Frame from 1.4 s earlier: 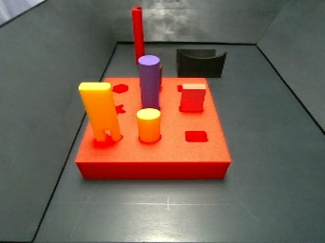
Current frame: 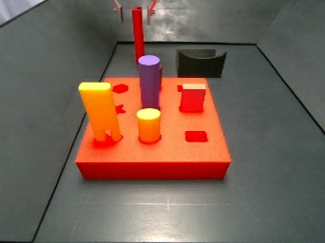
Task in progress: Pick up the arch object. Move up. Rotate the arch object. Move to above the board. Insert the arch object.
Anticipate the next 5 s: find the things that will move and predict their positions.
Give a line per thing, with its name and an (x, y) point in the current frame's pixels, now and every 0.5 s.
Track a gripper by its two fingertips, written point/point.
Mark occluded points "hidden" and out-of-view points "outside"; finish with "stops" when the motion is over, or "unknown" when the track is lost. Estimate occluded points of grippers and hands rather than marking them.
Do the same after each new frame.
red arch peg: (139, 36) (137, 31) (136, 27) (136, 23) (140, 19) (142, 23) (143, 39) (143, 42) stops
gripper: (143, 24)/(130, 23) (141, 26)/(128, 25) (143, 24)/(130, 23) (145, 3)/(130, 2) outside (150, 6)/(134, 6) (150, 30)/(136, 29) (161, 26)/(128, 26) (160, 1)/(125, 2) (158, 4)/(126, 1) (155, 5)/(129, 0)

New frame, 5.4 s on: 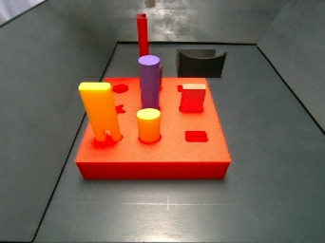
red arch peg: (143, 42) (143, 42) (143, 42) (143, 42) (149, 35) (159, 23) (167, 10) (167, 7) (164, 9) (160, 9) (156, 9)
gripper: (151, 6)/outside (145, 7)/outside (141, 8)/outside (141, 30)/(143, 19) (146, 33)/(146, 28) (161, 9)/(161, 4) outside outside outside outside outside

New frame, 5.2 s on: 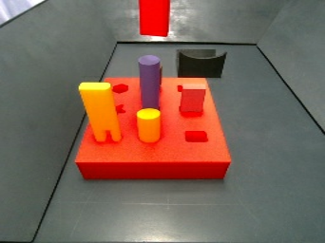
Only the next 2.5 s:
red arch peg: (154, 9) (165, 9) (181, 22) (191, 35) (194, 42) (197, 49)
gripper: outside outside outside (212, 27)/(191, 27) (208, 35)/(187, 34) (210, 40)/(189, 41)

